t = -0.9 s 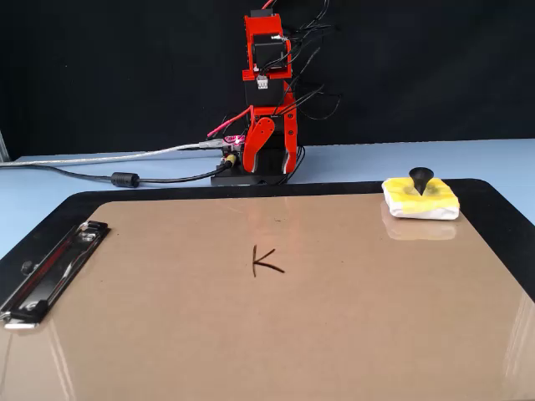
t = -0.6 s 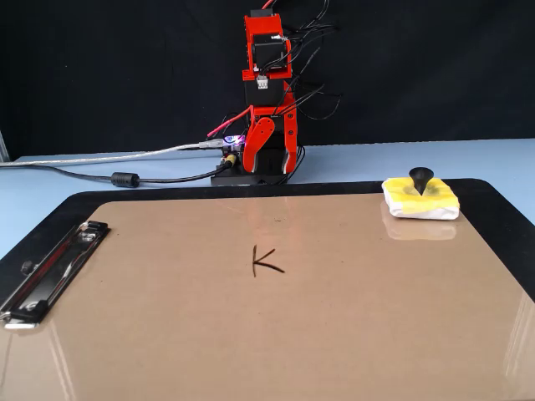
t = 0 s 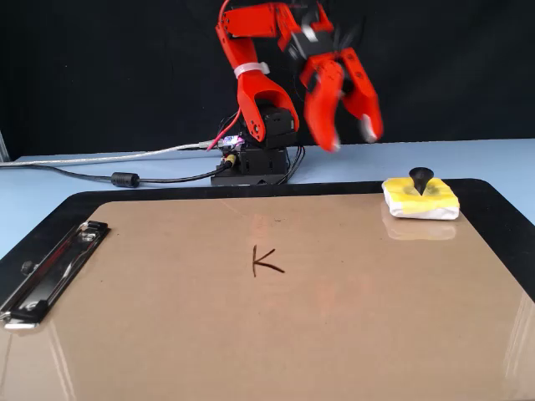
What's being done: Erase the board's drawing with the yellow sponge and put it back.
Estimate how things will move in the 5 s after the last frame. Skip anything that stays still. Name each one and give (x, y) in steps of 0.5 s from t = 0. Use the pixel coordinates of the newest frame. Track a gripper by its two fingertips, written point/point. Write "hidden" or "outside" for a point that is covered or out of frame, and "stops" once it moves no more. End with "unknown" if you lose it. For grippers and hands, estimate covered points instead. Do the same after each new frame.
yellow sponge with black knob: (420, 197) (420, 197) (420, 197) (420, 197) (384, 187) (292, 157) (263, 223) (255, 255) (250, 227) (248, 236) (253, 240)
red robot gripper: (334, 150)/(372, 140) (414, 182)/(438, 163) (419, 198)/(441, 180) (430, 200)/(443, 187) (395, 188)/(411, 179) (292, 162)/(313, 160) (256, 229)/(276, 229) (241, 260)/(263, 260) (236, 229)/(255, 231) (232, 237)/(253, 238) (238, 241)/(257, 241)

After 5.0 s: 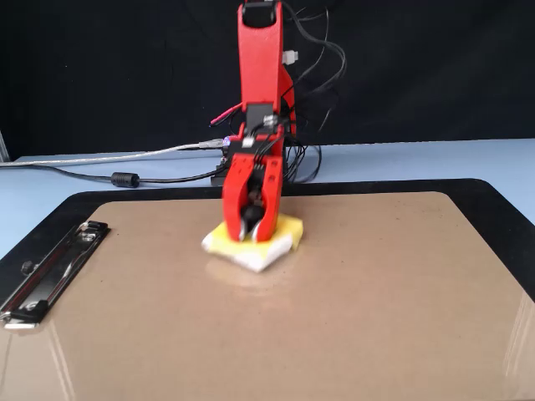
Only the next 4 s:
yellow sponge with black knob: (253, 240) (270, 261) (301, 216) (348, 208) (394, 200) (422, 195) stops
red robot gripper: (238, 241)/(257, 241) (257, 267)/(280, 267) (295, 219)/(318, 217) (349, 209)/(372, 201) (404, 199)/(425, 185) (398, 163)/(426, 148) (296, 139)/(336, 133) (232, 169)/(273, 171) (240, 168)/(279, 168)

